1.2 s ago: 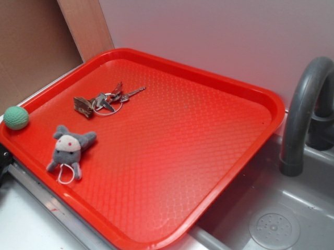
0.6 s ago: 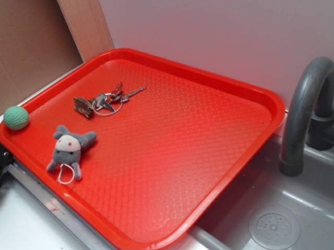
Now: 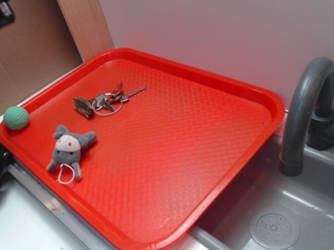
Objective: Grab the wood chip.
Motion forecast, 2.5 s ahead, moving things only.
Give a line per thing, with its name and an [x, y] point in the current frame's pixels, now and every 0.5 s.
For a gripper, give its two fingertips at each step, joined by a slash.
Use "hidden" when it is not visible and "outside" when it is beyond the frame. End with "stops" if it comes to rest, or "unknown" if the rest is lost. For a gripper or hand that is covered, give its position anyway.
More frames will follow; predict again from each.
brown wood chip: [83, 107] [83, 107] [83, 107] [85, 108] [81, 110] [76, 113]
bunch of keys on a ring: [112, 100] [112, 100] [112, 100] [116, 102] [114, 105] [110, 108]
black robot gripper: [0, 48]/[3, 25] [7, 68]/[34, 49] [45, 86]/[71, 71] [72, 107]/[98, 95] [74, 111]/[95, 103] [71, 112]/[85, 107]

